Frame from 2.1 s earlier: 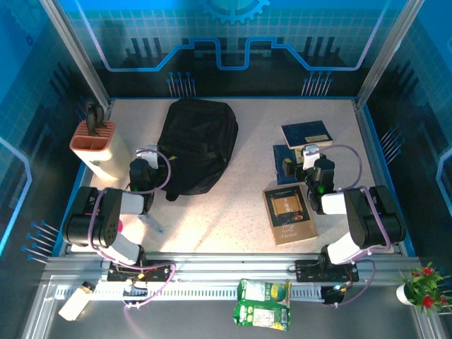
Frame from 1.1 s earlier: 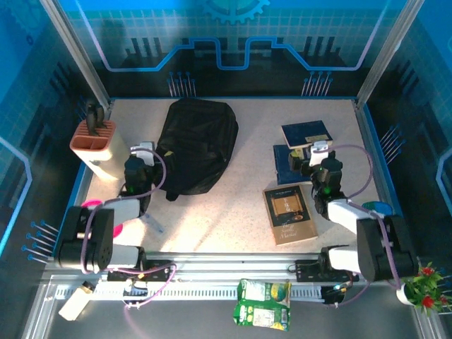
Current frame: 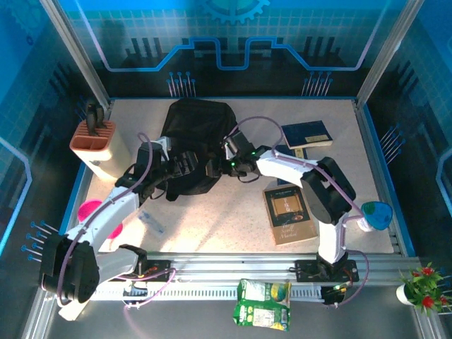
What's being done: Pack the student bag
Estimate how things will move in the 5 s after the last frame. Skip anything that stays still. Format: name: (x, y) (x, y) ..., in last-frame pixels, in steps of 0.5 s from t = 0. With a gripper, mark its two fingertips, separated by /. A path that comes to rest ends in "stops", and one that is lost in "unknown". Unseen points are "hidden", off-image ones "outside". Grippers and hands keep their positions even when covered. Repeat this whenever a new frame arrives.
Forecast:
black backpack: (198, 146) (207, 151) (211, 153) (211, 153) (209, 153) stops
robot's left gripper: (173, 165)/(193, 158) (188, 164)/(208, 158) (219, 162)/(232, 158) (233, 152)/(241, 148) (234, 149)/(241, 146) (231, 151)/(241, 147) (234, 154)/(240, 152) (240, 149)/(240, 149) (240, 146)/(240, 146) (244, 149)/(244, 149) (241, 159)/(241, 159)
robot's right gripper: (211, 171)/(229, 171) (228, 178)/(243, 180) (256, 157)/(270, 161) (259, 152)/(271, 156) (259, 156)/(271, 160) (259, 159)/(271, 163) (259, 160)/(271, 164) (259, 160)/(272, 165) (260, 159)/(271, 164) (250, 145)/(259, 151) (242, 146)/(245, 147)

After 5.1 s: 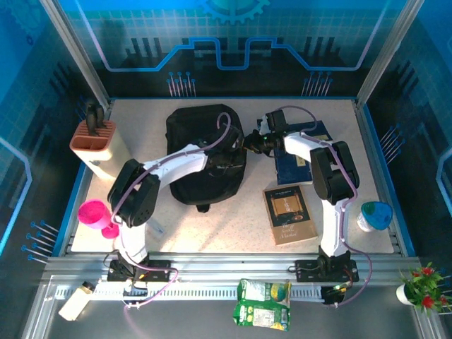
black backpack: (206, 154) (207, 148) (207, 144) (209, 144) (211, 143) (212, 143) (212, 142) (214, 140) stops
robot's left gripper: (239, 161)/(240, 161) (217, 186)/(217, 186) (217, 185)/(218, 185) (214, 186)/(214, 186) (188, 186)/(188, 186) (195, 187)/(196, 187) (193, 187)/(194, 187) (190, 180)/(190, 180) (201, 173)/(202, 173) (202, 177)/(202, 177) (195, 182)/(196, 182)
robot's right gripper: (243, 146)/(245, 147) (242, 135)/(247, 138) (234, 161)/(245, 168) (235, 170)/(239, 173) (253, 153)/(257, 155) (235, 168)/(249, 176) (234, 177)/(240, 182) (241, 173)/(243, 175) (242, 166)/(252, 173) (226, 172)/(236, 183) (233, 177)/(236, 179)

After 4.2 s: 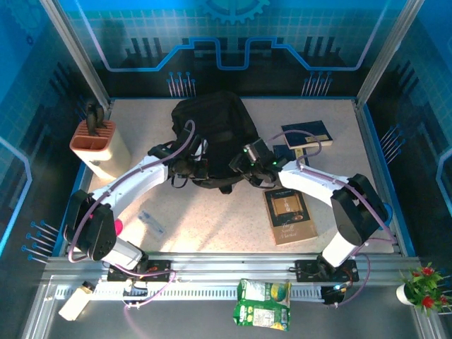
robot's left gripper: (203, 173)/(204, 173) (202, 178)/(202, 178) (191, 186)/(191, 186) (196, 181)/(199, 181) (204, 177)/(220, 182) (209, 183)/(220, 187) (211, 183)/(216, 185) (212, 180)/(217, 182) (210, 178)/(210, 178) (204, 180)/(205, 180) (209, 174)/(209, 174)
robot's right gripper: (235, 166)/(246, 176) (227, 174)/(235, 182) (236, 176)/(237, 177) (238, 174)/(239, 175) (238, 172)/(239, 173) (239, 170)/(240, 171) (238, 169)/(240, 171) (237, 169)/(239, 170) (238, 168)/(239, 170) (239, 168)/(241, 169) (249, 162)/(250, 163)

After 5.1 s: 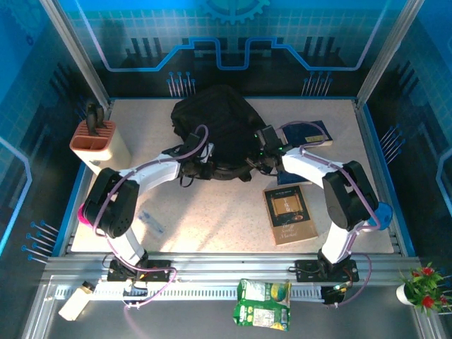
brown paperback book: (290, 214) (290, 214) (290, 214) (290, 214) (290, 214) (290, 214) (286, 205) (283, 199) (280, 200) stops
dark blue book: (292, 164) (292, 164) (292, 164) (292, 164) (292, 164) (292, 164) (290, 157) (290, 153) stops
robot's left gripper: (208, 173)/(209, 173) (200, 165)/(200, 165) (194, 156)/(194, 156) (170, 150)/(183, 149) (178, 160)/(195, 155) (219, 177)/(235, 171) (241, 195)/(255, 190) (253, 197)/(264, 193) (256, 197)/(267, 193) stops
robot's right gripper: (251, 161)/(252, 162) (256, 160)/(257, 161) (254, 159)/(255, 160) (246, 164)/(248, 166) (219, 166)/(231, 171) (275, 187)/(291, 192) (272, 181)/(286, 188) (285, 174)/(298, 181) (292, 193)/(302, 196) (285, 196)/(294, 200) (286, 198)/(294, 202)

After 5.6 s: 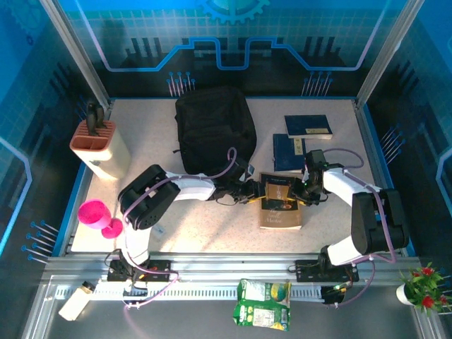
brown paperback book: (280, 201) (275, 196) (261, 191) (252, 189) (250, 189) (249, 189) (236, 165) (224, 140) (219, 125) (222, 120) (241, 125)
robot's left gripper: (260, 198)/(266, 196) (261, 192)/(266, 190) (242, 186)/(248, 184) (228, 190)/(238, 185) (225, 193)/(236, 188) (235, 191)/(241, 188) (238, 181)/(240, 180) (221, 141)/(222, 139) (211, 125)/(212, 123) (212, 124)/(213, 121) (211, 131)/(213, 124)
robot's right gripper: (290, 198)/(297, 201) (287, 197)/(292, 199) (264, 188)/(269, 190) (260, 185)/(265, 187) (259, 185)/(264, 187) (259, 185)/(264, 187) (266, 169)/(277, 177) (263, 148)/(269, 163) (237, 133)/(238, 150) (235, 130)/(236, 143) (235, 133)/(235, 137)

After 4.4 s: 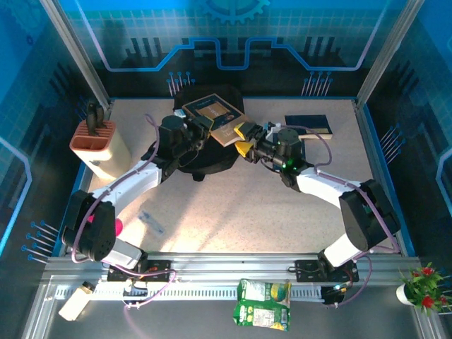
black backpack: (208, 130) (208, 130) (208, 130) (209, 131) (216, 143) stops
brown paperback book: (218, 119) (237, 124) (256, 129) (268, 136) (282, 136) (291, 140) (287, 143) (282, 146) (270, 150) (261, 153) (260, 152)
robot's left gripper: (212, 123)/(212, 121) (212, 127)/(213, 122) (200, 151)/(210, 140) (209, 170)/(220, 164) (233, 175)/(245, 172) (242, 165)/(251, 167) (248, 167)/(250, 167) (242, 144)/(242, 144) (241, 135)/(243, 135) (221, 150)/(235, 157) (216, 157)/(224, 161)
robot's right gripper: (236, 129)/(237, 143) (233, 133)/(234, 138) (262, 140)/(263, 142) (278, 143)/(280, 145) (291, 143)/(292, 145) (298, 148)/(300, 150) (300, 152)/(302, 154) (297, 152)/(298, 154) (272, 164)/(273, 166) (268, 154)/(270, 156) (268, 154)/(270, 156)

